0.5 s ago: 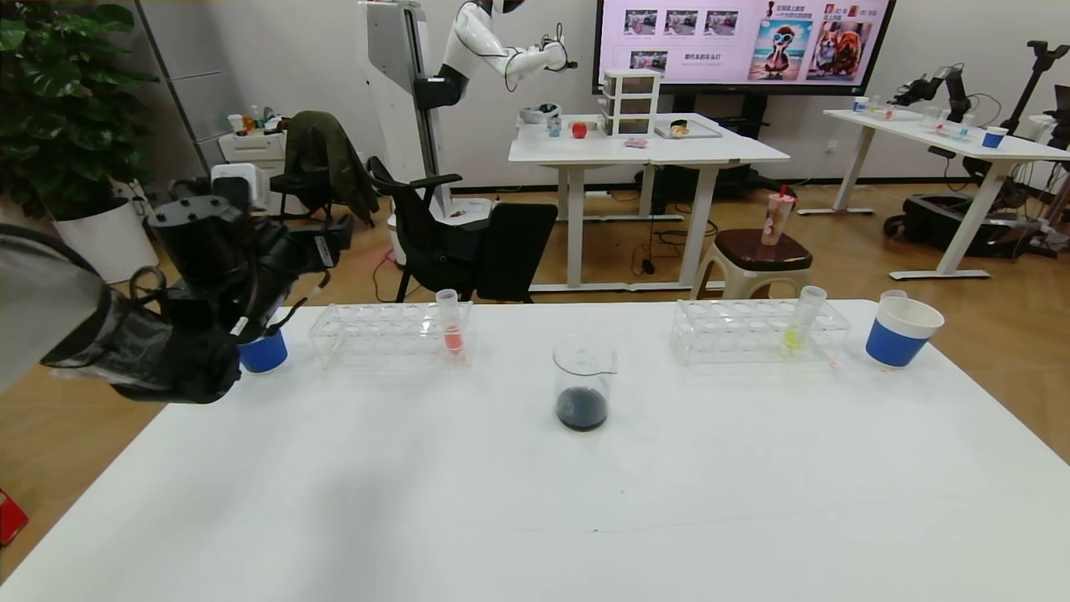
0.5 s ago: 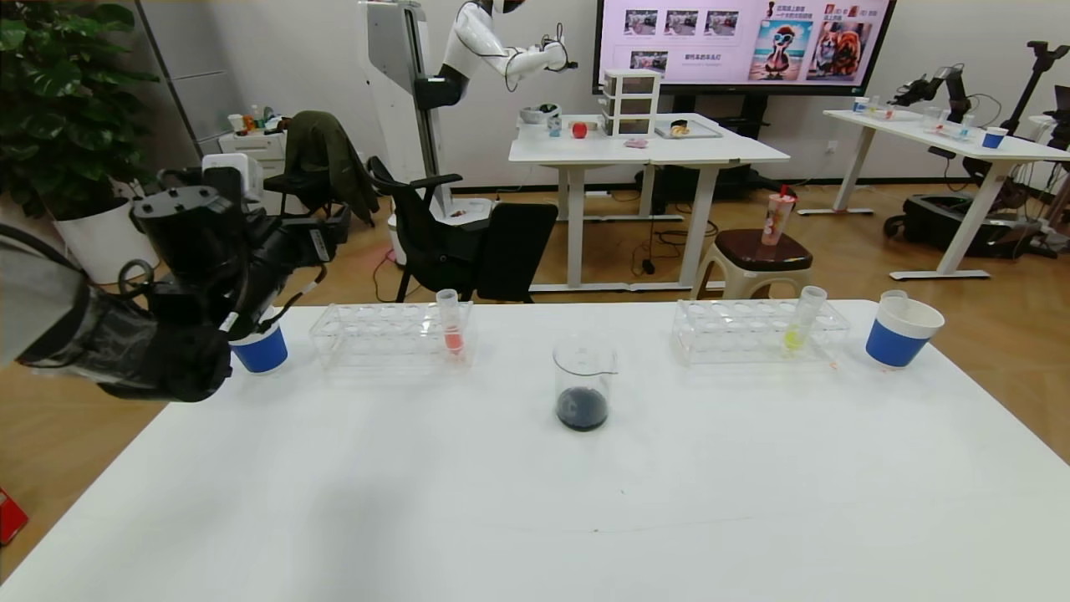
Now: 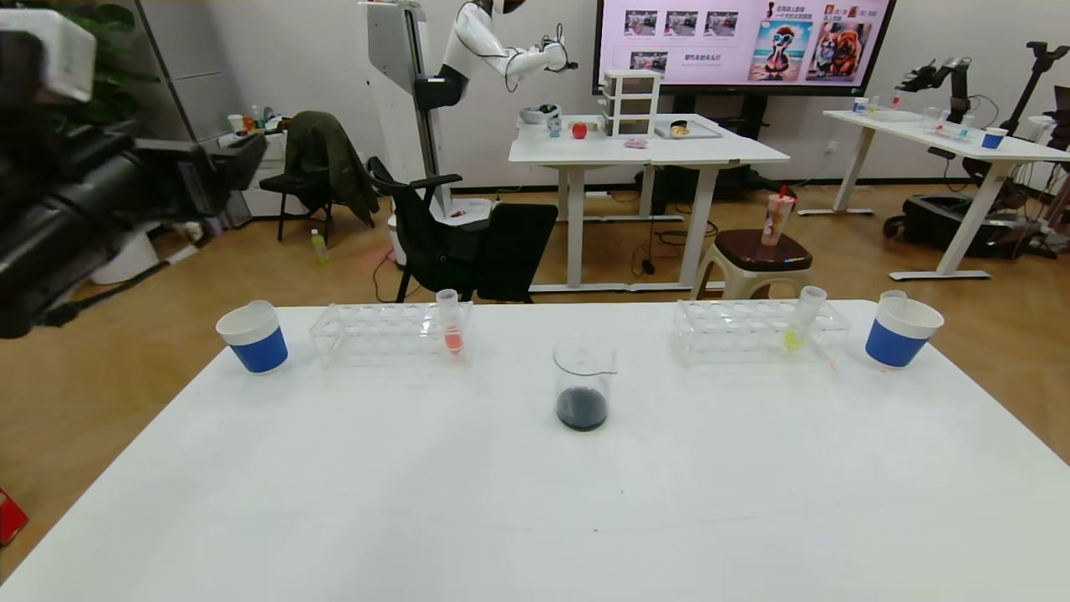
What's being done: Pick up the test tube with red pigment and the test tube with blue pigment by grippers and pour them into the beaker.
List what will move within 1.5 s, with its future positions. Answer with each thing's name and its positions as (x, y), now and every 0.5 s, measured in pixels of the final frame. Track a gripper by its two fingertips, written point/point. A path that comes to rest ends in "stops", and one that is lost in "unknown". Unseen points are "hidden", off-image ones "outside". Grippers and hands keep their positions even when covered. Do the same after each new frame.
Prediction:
robot's left gripper: (167, 142)/(278, 147) outside outside outside

